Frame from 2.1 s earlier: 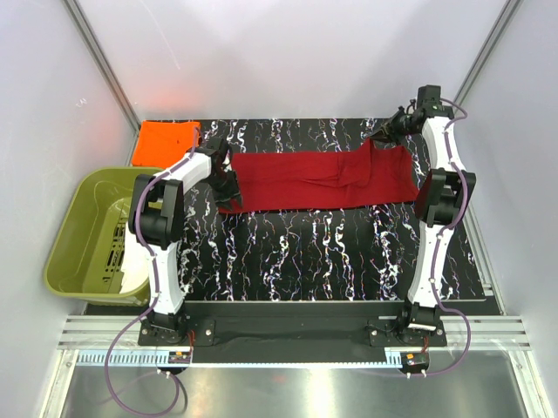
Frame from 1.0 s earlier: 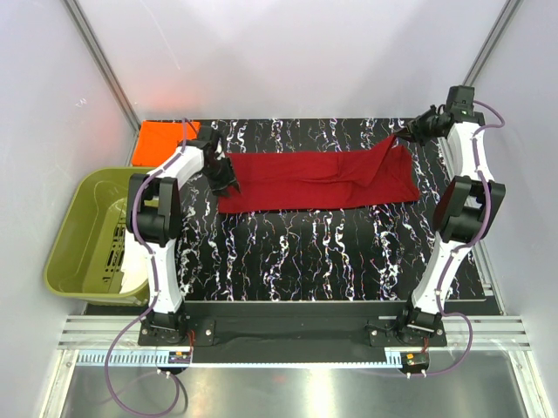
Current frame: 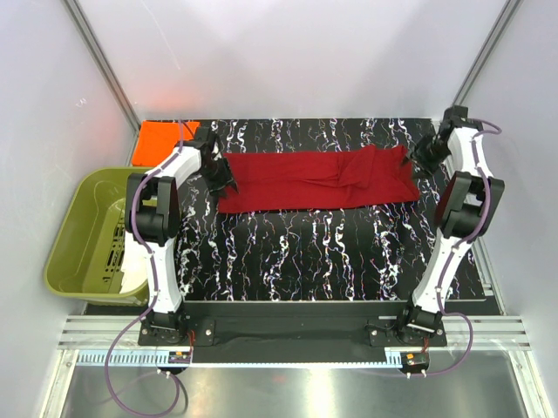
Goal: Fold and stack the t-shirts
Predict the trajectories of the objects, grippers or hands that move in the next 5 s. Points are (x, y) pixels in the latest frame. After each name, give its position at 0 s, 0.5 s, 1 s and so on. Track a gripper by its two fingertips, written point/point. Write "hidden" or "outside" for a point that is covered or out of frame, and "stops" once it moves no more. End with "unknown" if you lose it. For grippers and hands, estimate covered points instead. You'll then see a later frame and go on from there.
left gripper: (226, 197)/(238, 192) (226, 203)/(237, 198) (228, 204)/(239, 199) (228, 204)/(239, 199) (228, 204)/(238, 200) (227, 205)/(234, 201) (227, 205)/(234, 201) (218, 205)/(234, 198) (234, 192)/(250, 188) (237, 196)/(252, 192) (239, 200)/(254, 196)
right gripper: (402, 163)/(412, 172) (404, 176)/(414, 186) (404, 180)/(412, 187) (400, 187)/(410, 195) (405, 191)/(409, 193) (413, 194)/(416, 196) (414, 200)/(418, 203) (414, 177)/(422, 185) (385, 152)/(391, 161) (382, 151)/(388, 160) (380, 151)/(386, 159)

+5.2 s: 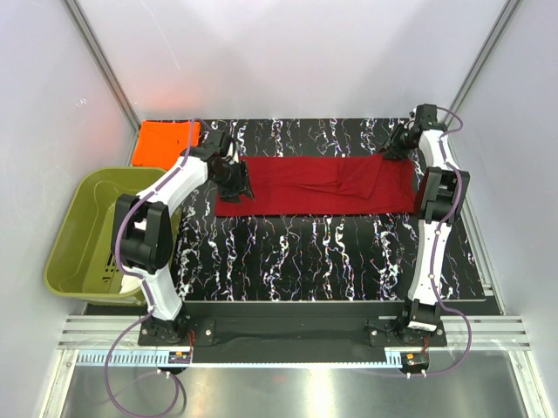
left gripper: (240, 202)/(255, 199) (268, 198)/(282, 194) (297, 193)/(309, 190) (348, 200)/(360, 196) (358, 199)/(368, 191) (360, 202)/(370, 194) (362, 201)/(368, 196) (355, 192)/(358, 189) (348, 184)/(352, 181) (349, 180)/(353, 178) (343, 183)/(347, 180)
right gripper: (379, 151)/(385, 159) (378, 152)/(384, 157) (378, 152)/(383, 156) (379, 154)/(383, 158) (378, 156)/(381, 158) (378, 158)/(382, 161) (378, 160)/(381, 162) (378, 159)/(381, 161) (381, 156)/(384, 159) (387, 153)/(389, 155) (391, 156)/(394, 159)

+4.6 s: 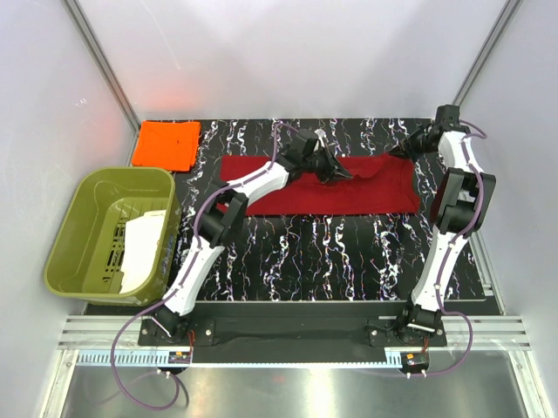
left gripper: (350, 179)/(353, 177) (341, 184)/(344, 182) (339, 190)/(343, 187) (333, 203)/(337, 200) (319, 196)/(327, 192) (328, 199)/(335, 197) (333, 201)/(338, 199) (332, 198)/(337, 196) (332, 193)/(336, 191) (331, 189)/(337, 186) (312, 178)/(321, 175)
right gripper: (388, 152)/(391, 154) (392, 158)/(395, 161) (397, 173)/(399, 176) (396, 189)/(399, 192) (399, 196)/(406, 204) (400, 188)/(408, 196) (399, 183)/(407, 192) (398, 183)/(405, 192) (397, 185)/(404, 193) (397, 186)/(405, 197) (397, 191)/(409, 208)

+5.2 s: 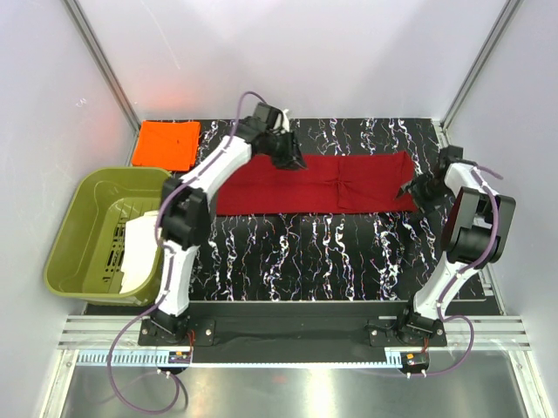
dark red t-shirt: (318, 184) (321, 179) (324, 174) (326, 173) (327, 175) (338, 208) (339, 213) stops
left gripper: (296, 170)/(307, 167) (283, 195)/(293, 196) (270, 221)/(279, 225) (270, 229)/(277, 234) (271, 234)/(279, 238) (314, 270)/(322, 274) (289, 231)/(301, 232) (249, 238)/(265, 236) (260, 247)/(273, 246) (263, 264)/(271, 264) (259, 268)/(269, 268)
right gripper: (397, 196)/(412, 214) (404, 179)/(417, 198) (410, 162)/(423, 181) (410, 158)/(430, 189) (391, 177)/(414, 206) (392, 169)/(410, 194) (411, 145)/(423, 167) (405, 148)/(413, 163) (401, 140)/(406, 153) (389, 135)/(396, 148) (389, 131)/(396, 149)

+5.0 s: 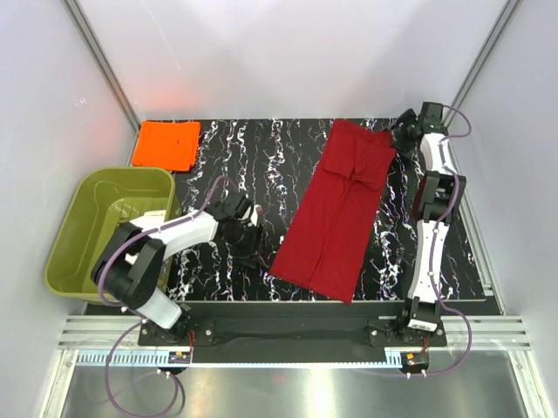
right gripper: (389, 130)/(396, 148) (394, 146)/(403, 161) (391, 148)/(398, 158) (388, 149)/(394, 154) (384, 145)/(388, 149) (361, 138)/(364, 141) (339, 135)/(343, 138) (332, 133)/(338, 142) (347, 139)/(356, 152) (367, 154)/(374, 163) (363, 158)/(369, 165)

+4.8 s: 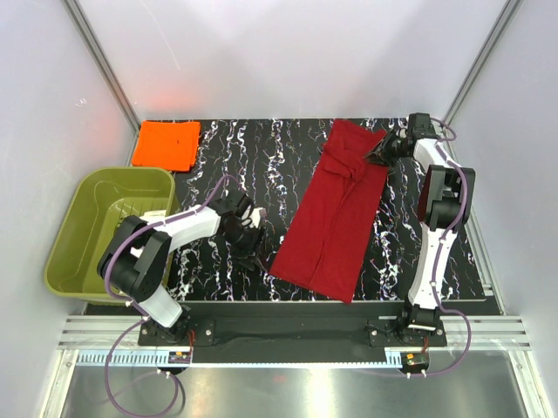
left gripper: (255, 271)/(267, 271) (255, 268)/(267, 269) (257, 265)/(269, 266) (259, 263)/(270, 263) (258, 262)/(270, 262) (262, 259)/(274, 258) (269, 254)/(280, 251) (270, 253)/(280, 251) (267, 257)/(278, 255) (264, 260)/(276, 258) (264, 261)/(276, 259)
right gripper: (364, 157)/(369, 162) (363, 159)/(368, 166) (366, 163)/(370, 166) (374, 163)/(379, 169) (380, 152)/(388, 166) (376, 148)/(386, 164) (363, 162)/(370, 171) (362, 165)/(368, 172) (372, 151)/(380, 160) (381, 140)/(391, 150) (378, 149)/(387, 158)

